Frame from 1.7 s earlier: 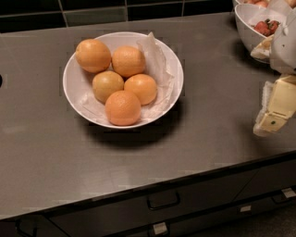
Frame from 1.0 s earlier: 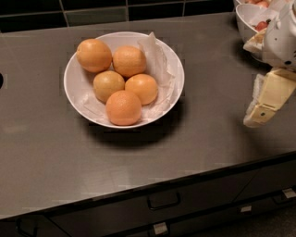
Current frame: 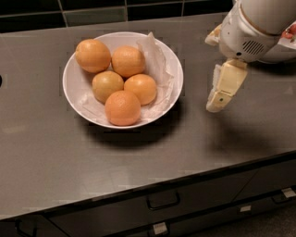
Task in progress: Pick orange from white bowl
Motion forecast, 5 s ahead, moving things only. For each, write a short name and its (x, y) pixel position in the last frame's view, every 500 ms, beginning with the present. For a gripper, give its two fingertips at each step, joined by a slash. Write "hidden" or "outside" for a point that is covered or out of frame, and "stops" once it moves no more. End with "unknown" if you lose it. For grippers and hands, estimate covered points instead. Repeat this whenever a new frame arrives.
robot gripper: (211, 109)/(207, 41) (195, 98)/(187, 26) (174, 87)/(165, 13) (157, 80)/(148, 5) (153, 80)/(143, 6) (132, 83)/(120, 14) (112, 86)/(97, 22) (109, 87)/(97, 21) (104, 89)/(99, 21) (102, 89)/(97, 21) (97, 89)/(94, 22)

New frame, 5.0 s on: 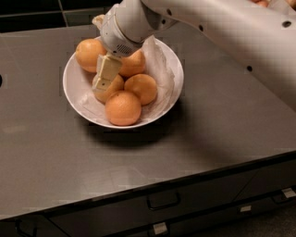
robot gripper: (97, 89)/(94, 22) (92, 87)/(91, 27) (89, 83)/(90, 30) (88, 79)/(91, 29) (89, 76)/(94, 25) (89, 74)/(95, 24) (89, 73)/(95, 26) (89, 72)/(94, 29) (89, 72)/(93, 31) (89, 72)/(92, 34) (88, 73)/(92, 35)

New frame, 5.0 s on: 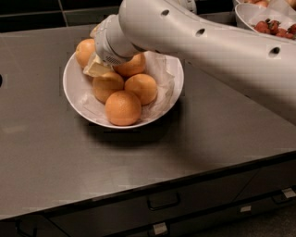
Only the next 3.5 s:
orange: (93, 56) (93, 56) (93, 56) (92, 56) (92, 56) (91, 56) (93, 51) (94, 46)
robot gripper: (88, 73)/(92, 35) (88, 73)/(92, 37) (88, 74)/(92, 38) (88, 74)/(91, 38) (88, 74)/(90, 38) (88, 75)/(89, 38) (89, 72)/(90, 33) (90, 69)/(92, 29)

